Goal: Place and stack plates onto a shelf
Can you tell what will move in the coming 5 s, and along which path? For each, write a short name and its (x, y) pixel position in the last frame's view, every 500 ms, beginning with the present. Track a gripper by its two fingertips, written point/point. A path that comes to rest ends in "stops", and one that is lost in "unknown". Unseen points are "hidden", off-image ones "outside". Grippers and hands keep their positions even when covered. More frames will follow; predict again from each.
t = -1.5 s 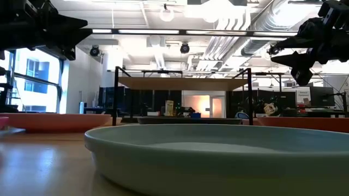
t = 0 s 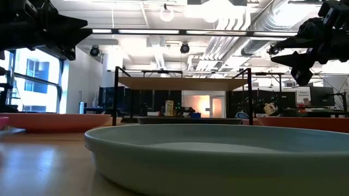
robot's left gripper: (93, 31)/(88, 25) (95, 33)/(91, 27) (96, 37)/(94, 30) (95, 31)/(94, 25) (91, 39)/(93, 36) (90, 48)/(92, 48) (85, 73)/(86, 73) (85, 91)/(85, 91) (86, 105)/(86, 105) (87, 112)/(86, 112) (89, 118)/(89, 117)

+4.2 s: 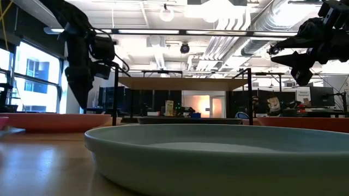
peach plate: (92, 121) (92, 121) (92, 121) (92, 121) (92, 121) (90, 119) (87, 115) (83, 110) (95, 86) (106, 63) (118, 39)
robot's left gripper: (85, 109)/(84, 108) (88, 115)/(87, 114) (92, 118)/(91, 117) (92, 118)/(91, 117) (92, 124)/(92, 123) (92, 124)/(92, 124) (88, 119)/(88, 119) (87, 103)/(87, 103) (88, 84)/(88, 84) (103, 54)/(103, 54) (122, 34)/(122, 34)

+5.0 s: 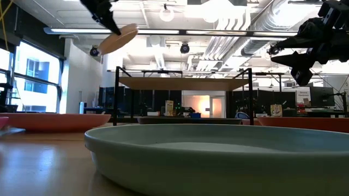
peach plate: (118, 39) (144, 42) (151, 62) (153, 70) (152, 72) (152, 74) (152, 76) stops
robot's left gripper: (122, 34)/(122, 34) (143, 37)/(143, 37) (147, 60)/(147, 60) (147, 69)/(147, 69) (151, 68)/(151, 68) (150, 70)/(150, 70) (149, 71)/(149, 71) (149, 70)/(148, 70) (154, 57)/(155, 56) (178, 24)/(179, 20) outside
robot's right gripper: (276, 47)/(272, 59) (276, 47)/(272, 59) (276, 47)/(272, 59) (276, 47)/(272, 59) (276, 47)/(272, 59) (276, 47)/(272, 59) (276, 47)/(272, 59) (276, 47)/(272, 59) (276, 47)/(272, 59) (271, 47)/(269, 59) (275, 18)/(270, 31)

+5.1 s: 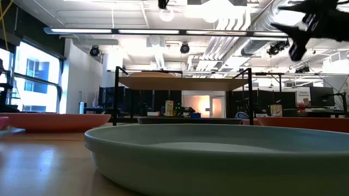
red plate: (316, 127) (316, 127) (316, 127) (316, 127) (316, 127) (316, 127) (316, 126) (317, 118) (311, 98) (301, 80) (271, 45)
robot's left gripper: outside outside outside outside (180, 10)/(181, 4) (167, 23)/(168, 19) (166, 24)/(167, 19) (166, 24)/(167, 19) (166, 24)/(167, 19) (164, 25)/(164, 21) (158, 33)/(158, 29)
robot's right gripper: (278, 8)/(272, 21) (276, 3)/(273, 12) (285, 48)/(281, 51) (324, 58)/(315, 67) (333, 78)/(321, 85) (330, 120)/(320, 120) (328, 138)/(323, 136) (328, 122)/(328, 122) (320, 78)/(320, 78) (305, 55)/(305, 55) (273, 14)/(273, 14)

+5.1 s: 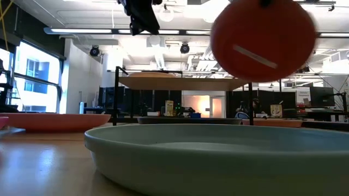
red plate: (263, 37) (218, 40) (201, 46) (185, 51) (168, 56) (156, 60) (152, 64) (153, 66) (155, 69) (156, 73) (156, 73)
robot's left gripper: (157, 35)/(158, 31) (154, 45)/(155, 42) (150, 50)/(152, 48) (153, 43)/(155, 40) (153, 29)/(155, 27) (151, 25)/(153, 22) stops
robot's right gripper: (260, 9)/(260, 9) (219, 26)/(219, 26) (203, 33)/(203, 33) (192, 42)/(192, 42) (182, 58)/(182, 58) (174, 63)/(174, 63) (171, 68)/(171, 68) (170, 70)/(170, 70) (171, 70)/(169, 68) (171, 71)/(169, 68) (176, 64)/(174, 62)

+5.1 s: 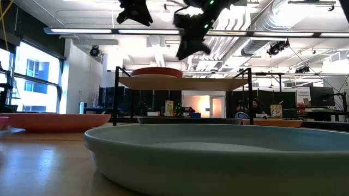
black plate: (189, 122) (189, 122) (189, 122) (189, 122) (189, 122) (189, 122) (189, 122) (189, 122) (189, 122) (192, 122) (196, 122)
robot's left gripper: (149, 26)/(151, 24) (146, 26)/(147, 23) (140, 47)/(142, 44) (142, 65)/(145, 62) (139, 66)/(141, 62) (110, 65)/(111, 61) (108, 43)/(110, 39) (108, 41)/(109, 36) (109, 41)/(110, 37) stops
robot's right gripper: (180, 59)/(179, 57) (210, 38)/(209, 39) (225, 27)/(224, 30) (236, 20)/(236, 25) (247, 54)/(250, 58) (241, 90)/(246, 93) (231, 97)/(236, 100) (229, 112)/(234, 114) (226, 118)/(232, 120) (226, 124)/(231, 125) (229, 124)/(229, 125)

